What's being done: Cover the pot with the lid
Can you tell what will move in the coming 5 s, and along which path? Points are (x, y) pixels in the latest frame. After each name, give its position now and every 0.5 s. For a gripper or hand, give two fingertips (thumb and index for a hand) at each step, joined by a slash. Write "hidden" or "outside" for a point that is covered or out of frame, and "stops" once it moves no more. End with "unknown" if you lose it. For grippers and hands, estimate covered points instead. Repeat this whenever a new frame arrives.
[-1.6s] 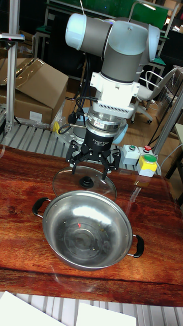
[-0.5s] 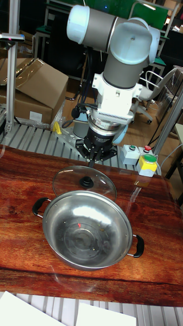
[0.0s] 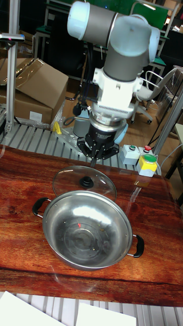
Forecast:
glass lid with black knob: (85, 189) (85, 189) (85, 189) (85, 189) (85, 189) (83, 189) (73, 188) (63, 187) (47, 187) (31, 187) (30, 188)
black two-finger gripper: (91, 166)/(94, 167) (95, 165)/(98, 165) (98, 163)/(101, 163) (97, 162)/(100, 162) (97, 161)/(100, 161) (97, 161)/(100, 162) (92, 163)/(99, 164) (87, 166)/(99, 166) (75, 167)/(86, 166) (61, 168)/(71, 167) (58, 170)/(62, 169)
human hand on the left: outside outside outside (140, 199)/(130, 192) (140, 200)/(130, 194) (136, 202)/(127, 197) (123, 200)/(112, 195) (110, 199)/(98, 193) (96, 198)/(83, 193) (93, 197)/(81, 193) (134, 197)/(128, 193)

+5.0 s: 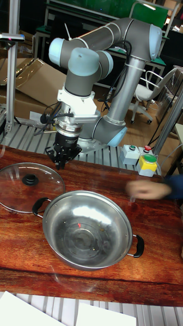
glass lid with black knob: (30, 188) (30, 188) (30, 188) (30, 188) (30, 188) (30, 188) (30, 187) (31, 186) (30, 180) (28, 166) (31, 160)
steel pot with black handles: (87, 230) (87, 230) (87, 230) (87, 230) (87, 230) (87, 230) (87, 230) (87, 230) (87, 230) (87, 230) (91, 222)
black two-finger gripper: (58, 170)/(62, 169) (45, 170)/(55, 169) (33, 171)/(48, 169) (25, 172)/(43, 170) (23, 174)/(42, 172) (22, 177)/(41, 175) (22, 178)/(40, 176) (24, 178)/(37, 176) (25, 172)/(36, 171) (24, 159)/(35, 158) (28, 153)/(40, 153)
human hand on the left: (134, 197)/(128, 193) (146, 199)/(141, 196) (158, 200)/(153, 199) (165, 201)/(161, 201) stops

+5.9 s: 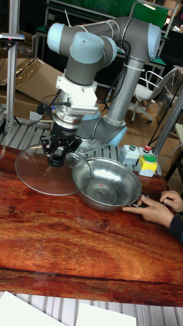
glass lid with black knob: (53, 170) (56, 170) (59, 171) (61, 172) (77, 172) (95, 173) (100, 175) (108, 177) (107, 179) (107, 180) (107, 181)
black two-finger gripper: (51, 161)/(62, 161) (53, 161)/(64, 161) (55, 162)/(67, 162) (58, 162)/(70, 163) (73, 162)/(84, 164) (91, 163)/(102, 164) (97, 164)/(109, 166) (105, 167)/(116, 169) (105, 169)/(116, 171) (104, 170)/(116, 172) (104, 171)/(115, 174)
human hand on the right: (142, 197)/(123, 209) (152, 212)/(139, 225) (165, 230)/(158, 244) (178, 247)/(178, 264) (180, 251)/(182, 268) stops

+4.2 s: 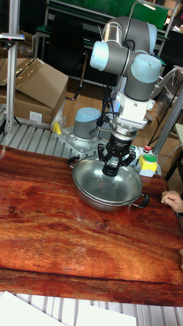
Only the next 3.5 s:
black two-finger gripper: (105, 169)/(116, 172) (104, 170)/(116, 173) (104, 172)/(115, 174) (100, 171)/(112, 173) (97, 170)/(110, 172) (93, 169)/(107, 172) (79, 167)/(86, 168) (69, 165)/(71, 166)
human hand on the right: (180, 251)/(182, 268) (180, 251)/(182, 268) (180, 251)/(182, 268) (180, 251)/(182, 268) (180, 251)/(182, 268) (180, 251)/(182, 268) (172, 228)/(164, 240) (166, 210)/(151, 219)

